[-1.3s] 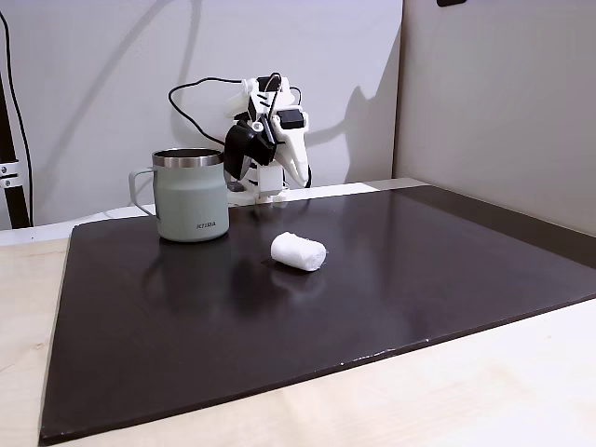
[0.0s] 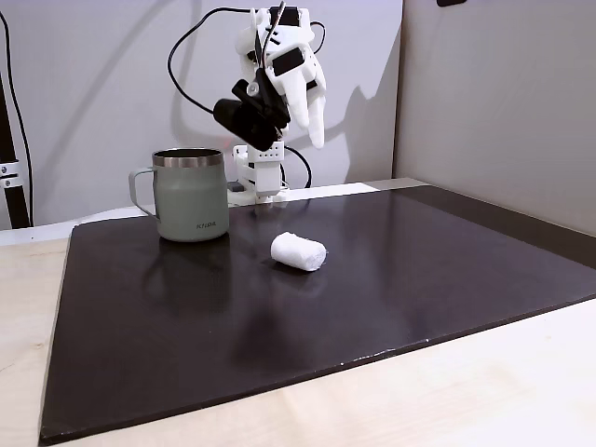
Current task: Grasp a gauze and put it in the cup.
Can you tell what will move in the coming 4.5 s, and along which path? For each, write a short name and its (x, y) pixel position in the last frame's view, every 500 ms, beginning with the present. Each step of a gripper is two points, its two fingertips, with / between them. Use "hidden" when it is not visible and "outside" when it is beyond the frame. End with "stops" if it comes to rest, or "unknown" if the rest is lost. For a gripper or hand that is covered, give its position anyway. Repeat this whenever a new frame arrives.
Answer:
white gauze roll: (298, 251) (298, 251) (298, 251) (297, 250) (296, 241) (297, 189) (287, 104) (244, 85) (204, 87) (182, 115)
robot gripper: (304, 128)/(319, 147) (318, 188)/(333, 199) (300, 236)/(316, 237) (303, 250)/(315, 245) (306, 252)/(314, 243) (307, 198)/(315, 191) (298, 109)/(304, 108) (253, 90)/(260, 89) (212, 95)/(221, 92) (192, 127)/(199, 122)

